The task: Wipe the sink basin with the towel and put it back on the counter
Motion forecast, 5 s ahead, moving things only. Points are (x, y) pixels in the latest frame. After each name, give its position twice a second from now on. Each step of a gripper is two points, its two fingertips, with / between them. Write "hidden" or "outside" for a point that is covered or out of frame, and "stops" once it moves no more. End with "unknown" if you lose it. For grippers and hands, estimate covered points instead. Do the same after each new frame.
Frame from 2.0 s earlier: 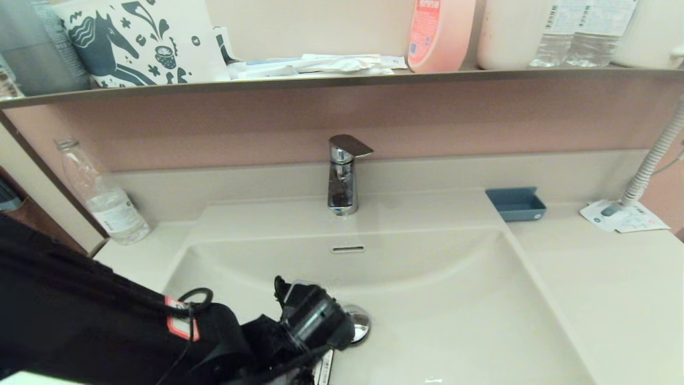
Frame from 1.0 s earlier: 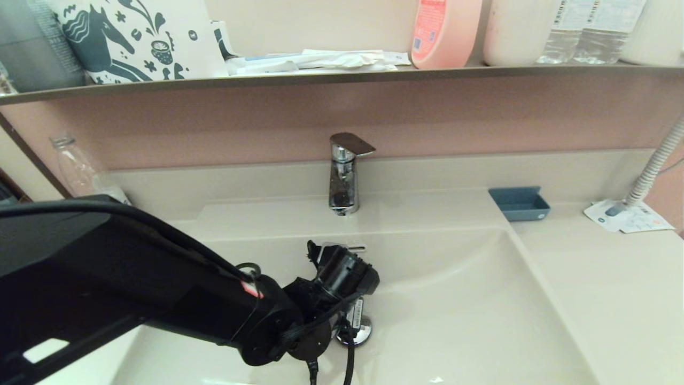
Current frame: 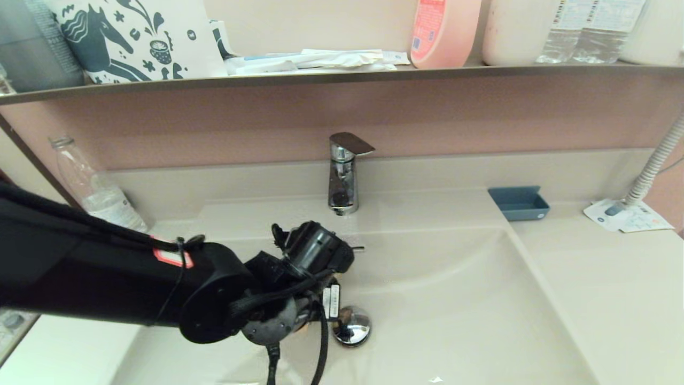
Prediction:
orange and gray towel: (316, 301) (269, 284) (289, 285) (313, 286) (338, 288) (358, 289) (324, 292) (284, 281) (233, 202) (239, 209) (264, 211)
robot's left gripper: (311, 297)/(321, 298) (266, 280)/(275, 280) (226, 278)/(235, 277) (282, 268)/(291, 268) (331, 278)/(341, 279) (349, 266)/(359, 267) (320, 291)/(330, 292) (279, 275)/(288, 275) (228, 205)/(237, 205) (242, 214)/(251, 214) (264, 222)/(272, 222)

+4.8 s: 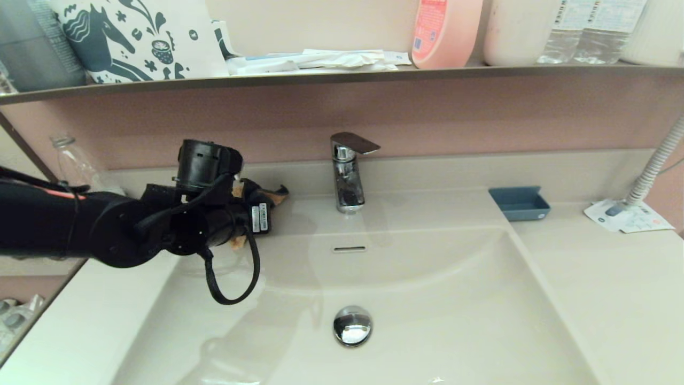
orange and gray towel: (253, 211) (279, 211) (264, 210) (245, 209) (223, 209) (179, 209) (129, 212) (76, 239) (115, 247) (158, 238) (161, 240)
robot's left gripper: (256, 220)/(265, 220) (288, 226)/(296, 226) (316, 222)/(325, 222) (295, 232)/(303, 232) (220, 231)/(229, 230) (197, 224)/(206, 223) (127, 219)/(140, 217) (62, 250)/(75, 246) (114, 256)/(124, 253) (159, 241)/(168, 238) (167, 259)/(176, 256)

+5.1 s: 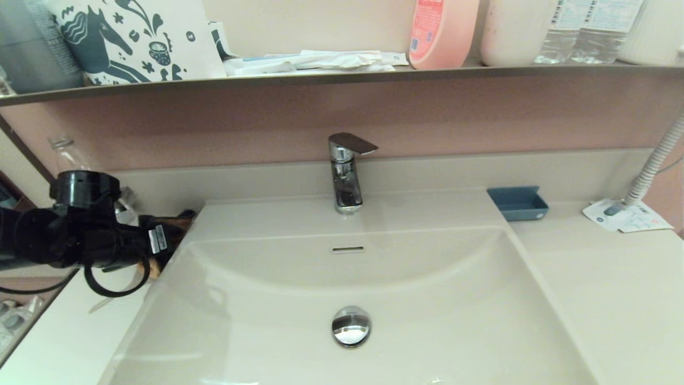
orange and gray towel: (161, 241) (115, 287) (61, 324) (27, 329) (43, 308) (82, 278) (109, 256) (79, 286) (58, 319) (107, 280) (82, 266)
robot's left gripper: (163, 263)/(172, 261) (111, 312)/(122, 308) (54, 344)/(67, 340) (7, 352)/(19, 348) (20, 325)/(32, 322) (82, 290)/(93, 287) (117, 267)/(127, 264) (81, 309)/(92, 305) (57, 335)/(69, 331) (116, 286)/(126, 282) (81, 283)/(93, 279)

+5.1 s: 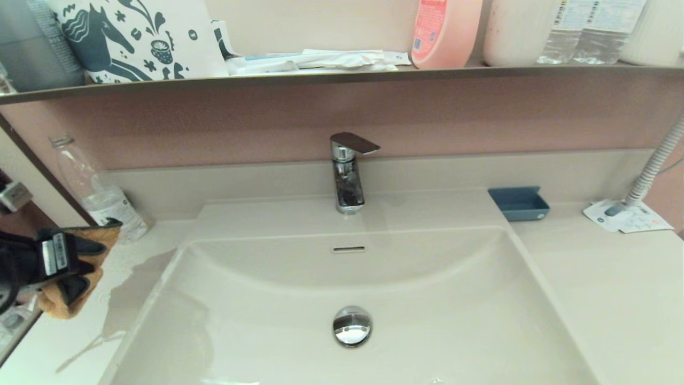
orange and gray towel: (76, 265) (67, 209) (160, 238) (261, 273) (297, 315) (307, 312) (333, 306) (366, 305) (401, 319) (408, 308) (410, 294)
robot's left gripper: (74, 279)/(87, 274) (78, 221)/(91, 217) (170, 210)/(182, 206) (265, 278)/(279, 276) (284, 328)/(297, 332) (293, 311)/(305, 317) (321, 303)/(335, 309) (342, 298)/(356, 305) (375, 325)/(391, 334) (396, 317)/(412, 326) (401, 305)/(416, 312)
robot's right gripper: outside outside outside outside outside (681, 280)/(681, 280) (572, 216)/(572, 218) (511, 261)/(512, 262) (501, 274)/(501, 274) (479, 264)/(480, 265) (447, 220)/(477, 262)

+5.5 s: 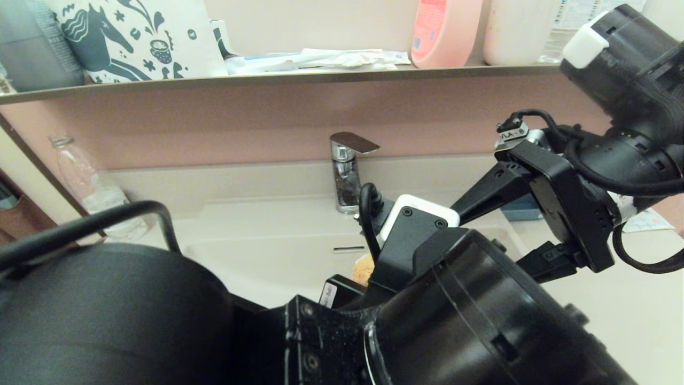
orange and gray towel: (411, 278) hidden hidden (433, 280) hidden hidden hidden (440, 276) hidden (544, 304) (602, 313)
robot's left gripper: (396, 296)/(411, 304) (388, 282)/(403, 289) (405, 272)/(422, 279) (422, 291)/(439, 298) (437, 295)/(455, 302) (446, 292)/(465, 299) (448, 281)/(468, 287) (428, 266)/(487, 283) (365, 284)/(443, 317) (273, 289)/(351, 319) (178, 262)/(250, 271)
robot's right gripper: (429, 218)/(476, 277) (418, 218)/(470, 282) (408, 203)/(458, 268) (406, 193)/(455, 260) (404, 195)/(453, 261) (412, 219)/(441, 256) (431, 241)/(432, 243) (434, 242)/(436, 244) (461, 240)/(463, 242) (539, 245)/(540, 247) (663, 242)/(664, 245)

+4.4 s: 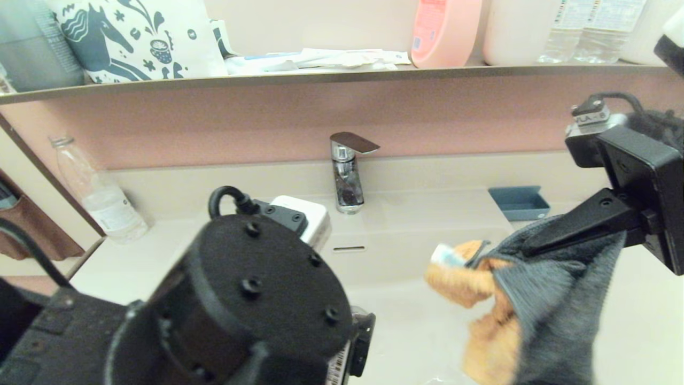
orange and gray towel: (531, 302) (596, 315) (613, 299) (626, 282) (643, 268) (675, 269) (678, 269) (681, 284) hidden (682, 333) hidden
robot's left gripper: (295, 289)/(374, 322) (190, 265)/(269, 278) (142, 259)/(171, 258) (100, 285)/(102, 285) (71, 306)/(73, 306) (40, 311)/(42, 310) outside outside outside outside outside
robot's right gripper: (518, 241)/(519, 244) (639, 248)/(641, 250) outside outside outside stops

